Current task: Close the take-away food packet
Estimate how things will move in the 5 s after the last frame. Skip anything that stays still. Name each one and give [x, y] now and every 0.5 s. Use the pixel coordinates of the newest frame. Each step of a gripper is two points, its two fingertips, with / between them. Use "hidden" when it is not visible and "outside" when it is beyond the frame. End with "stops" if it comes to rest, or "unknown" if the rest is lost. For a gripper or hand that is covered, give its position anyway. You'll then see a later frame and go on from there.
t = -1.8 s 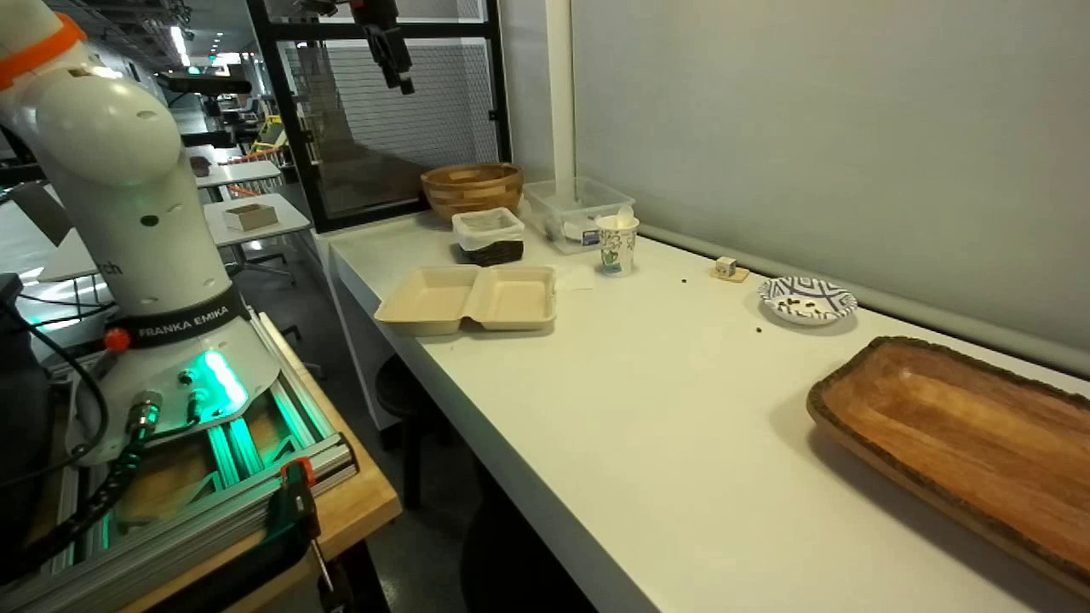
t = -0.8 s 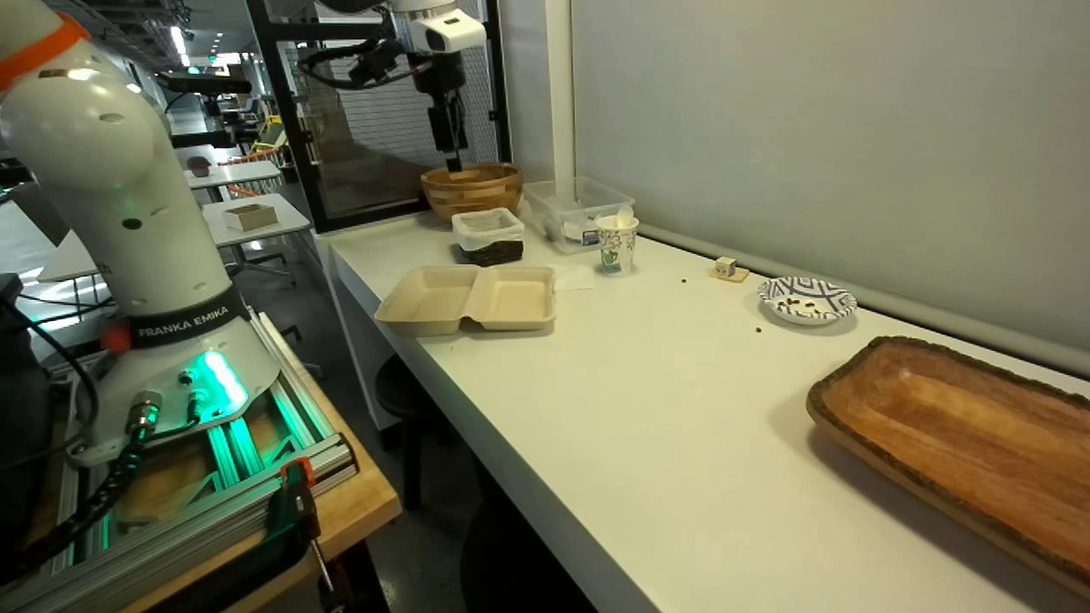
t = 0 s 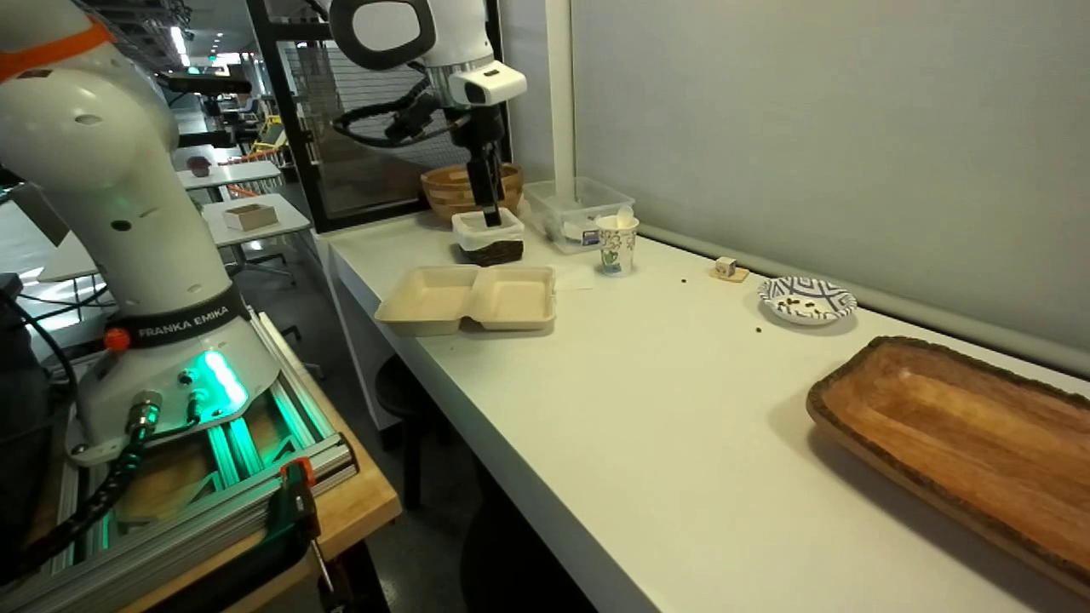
gripper: [496, 224]/[498, 201] [503, 258]/[505, 229] [476, 280]/[487, 248] [476, 296]/[496, 263] [451, 276]/[469, 242] [467, 279]/[481, 240] [486, 314]/[496, 275] [490, 321]/[499, 281] [498, 326]/[503, 292] [501, 325]/[502, 310] [515, 341]/[514, 316]

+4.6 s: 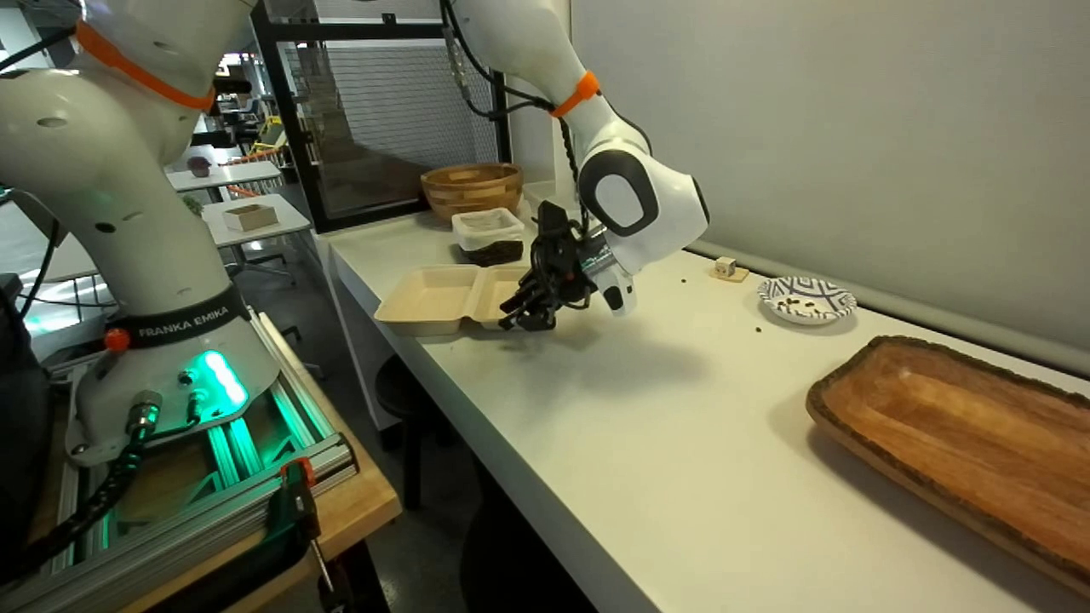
beige clamshell food container: [468, 300] [468, 300] [473, 297] [484, 291] [511, 285] [563, 278] [602, 294] [634, 320] [644, 326] [635, 323] [632, 301]
gripper: [502, 327]/[503, 312] [517, 343]/[516, 318] [521, 337]/[520, 328] [529, 318]/[529, 317] [548, 291]/[549, 290] [576, 290]/[576, 289] [610, 339]/[610, 338] [651, 380]/[651, 378] [665, 376]/[665, 375] [654, 359]/[654, 359] [670, 302]/[669, 301]

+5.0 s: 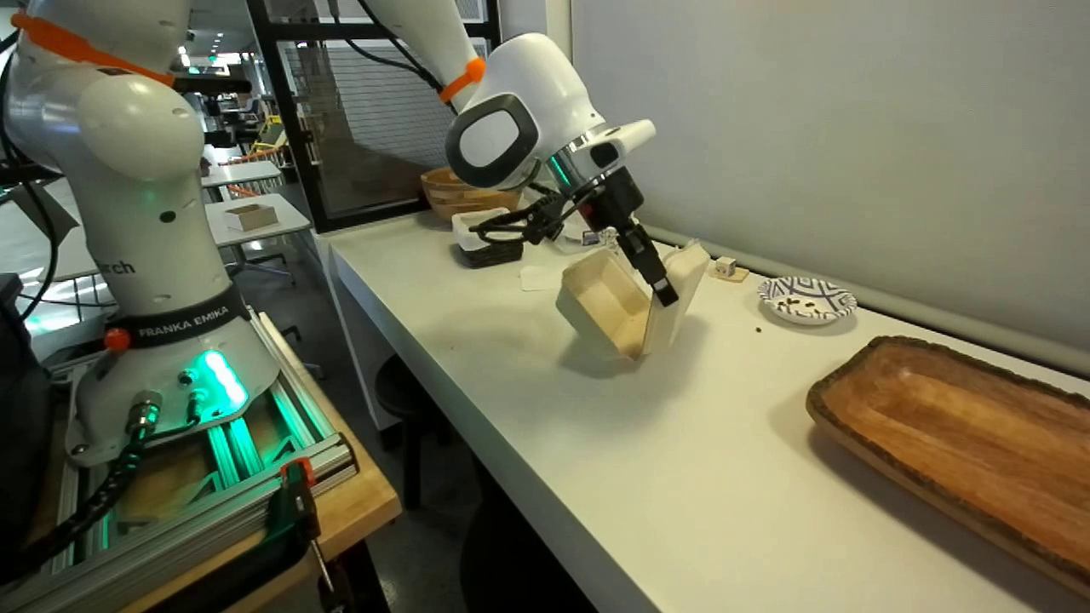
beige clamshell food container: [632, 301] [628, 296] [649, 296] [657, 304] [660, 316] [655, 308] [656, 308] [649, 295] [644, 295] [641, 297] [639, 303]
gripper: [670, 302]/[669, 301] [664, 276]/[664, 276] [685, 263]/[684, 263] [675, 304]/[675, 304] [664, 333]/[664, 333] [661, 299]/[661, 299] [655, 309]/[654, 310] [645, 285]/[637, 293] [628, 258]/[614, 273] [619, 265]/[604, 274] [610, 272]/[593, 271]

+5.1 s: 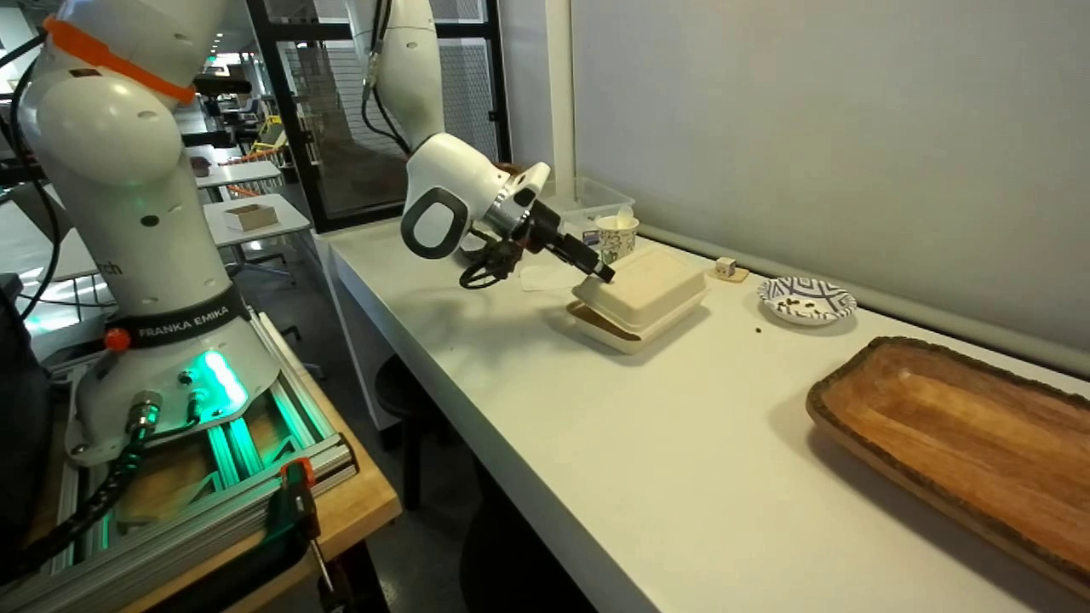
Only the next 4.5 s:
gripper: [610, 275]/[593, 271] [614, 294]/[598, 274] [616, 290]/[603, 262] [621, 267]/[609, 240] [638, 280]/[629, 263] [647, 267]/[632, 260] [649, 276]/[632, 271] [653, 243]/[635, 241] [608, 241]/[590, 235] [575, 246]/[556, 230]

